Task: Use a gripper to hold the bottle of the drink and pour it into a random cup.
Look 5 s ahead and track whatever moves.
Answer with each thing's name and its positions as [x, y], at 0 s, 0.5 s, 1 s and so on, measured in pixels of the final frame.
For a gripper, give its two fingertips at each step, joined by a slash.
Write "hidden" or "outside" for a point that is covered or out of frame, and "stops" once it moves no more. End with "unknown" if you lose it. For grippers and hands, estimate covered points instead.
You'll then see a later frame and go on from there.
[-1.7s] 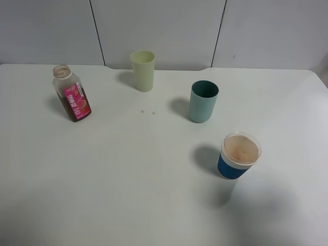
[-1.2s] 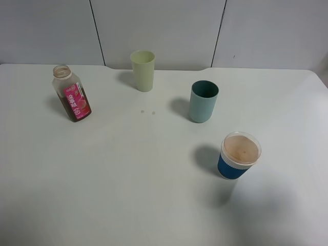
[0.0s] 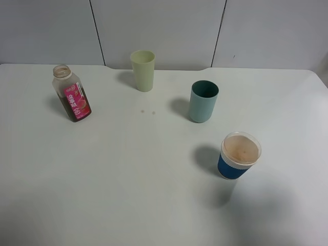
drink bottle with pink label: [72, 94] [72, 94] [72, 94] [72, 94] [72, 94] [72, 94] [72, 94] [72, 94] [75, 93] [78, 90] [87, 83]
black robot gripper: outside outside outside [45, 116]/[12, 110] [51, 122]/[18, 115] [60, 117]/[30, 109] [77, 110]/[48, 102] [95, 104]/[66, 96] [94, 102]/[71, 95] [94, 97]/[74, 91] [102, 92]/[82, 84]

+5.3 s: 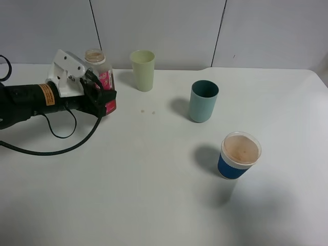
drink bottle with pink label: [101, 84] [110, 77] [101, 57] [97, 49] [100, 39] [104, 35] [112, 33] [116, 33] [117, 35] stops
black robot gripper: [116, 94]/[95, 85] [123, 89]/[104, 78] [113, 69]/[95, 58] [109, 60]/[91, 49] [111, 50]/[95, 38] [115, 46]/[99, 32] [122, 44]/[107, 29] [126, 44]/[111, 28] [126, 46]/[113, 28] [124, 48]/[113, 28] [123, 48]/[113, 28]

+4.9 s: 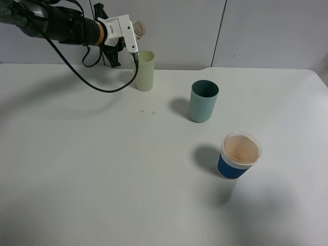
drink bottle with pink label: [115, 36] [116, 37] [118, 38] [116, 38] [111, 36] [110, 36] [110, 36] [110, 32] stops
black robot gripper: [123, 48]/[113, 28] [124, 50]/[115, 28] [124, 51]/[117, 28] [121, 52]/[116, 27] [116, 51]/[112, 26] [115, 51]/[111, 26] [114, 52]/[111, 26] [112, 48]/[112, 21] [111, 47]/[112, 20] stops

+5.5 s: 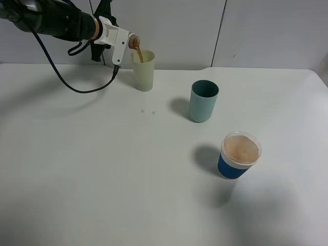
drink bottle with pink label: [108, 31] [108, 31] [108, 31] [108, 29] [110, 24] [112, 21] [112, 21] [112, 21] [112, 21] [110, 15] [106, 4]
black robot gripper: [109, 47]/[112, 20] [108, 47]/[112, 20] [107, 47]/[113, 20] [108, 45]/[114, 18] [108, 40]/[116, 15] [109, 36]/[119, 12] [107, 36]/[119, 13] [107, 36]/[119, 12] [109, 35]/[119, 12] [111, 27]/[114, 8] [114, 12]/[102, 2]

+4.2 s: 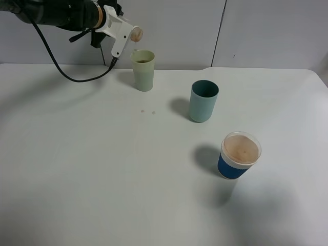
drink bottle with pink label: [112, 20] [108, 10] [105, 4] [101, 13] [95, 28] [85, 49] [81, 66] [84, 76] [90, 84] stops
black robot gripper: [109, 35]/[119, 11] [113, 20]/[108, 5] [115, 11]/[98, 3] [114, 20]/[94, 13] [109, 35]/[88, 30] [100, 55]/[79, 53] [96, 71]/[75, 70] [99, 80]/[78, 80] [104, 87]/[84, 86] [110, 85]/[78, 82] [105, 59]/[67, 60]

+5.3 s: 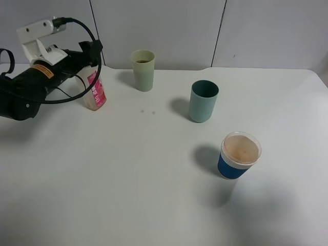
black robot gripper: [100, 43]/[60, 47] [83, 2]/[37, 2] outside outside outside outside outside outside outside outside outside

